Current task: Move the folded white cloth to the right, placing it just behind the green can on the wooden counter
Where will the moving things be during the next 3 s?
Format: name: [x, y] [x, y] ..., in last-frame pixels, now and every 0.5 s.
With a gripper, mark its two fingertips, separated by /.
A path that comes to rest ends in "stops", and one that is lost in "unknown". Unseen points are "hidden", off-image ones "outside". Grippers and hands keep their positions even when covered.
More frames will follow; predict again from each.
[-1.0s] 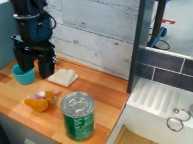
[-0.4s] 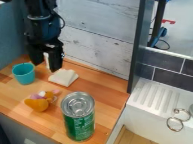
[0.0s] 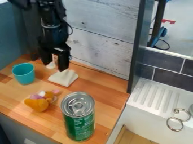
folded white cloth: [64, 77] [64, 77] [64, 78] [73, 80] [89, 85] [89, 88] [88, 91]
black robot gripper: [47, 64]/[62, 71] [55, 69]/[69, 76] [61, 75]/[73, 81] [71, 79]/[84, 85] [86, 84]/[100, 88] [81, 78]/[96, 82] [76, 72]/[92, 77]

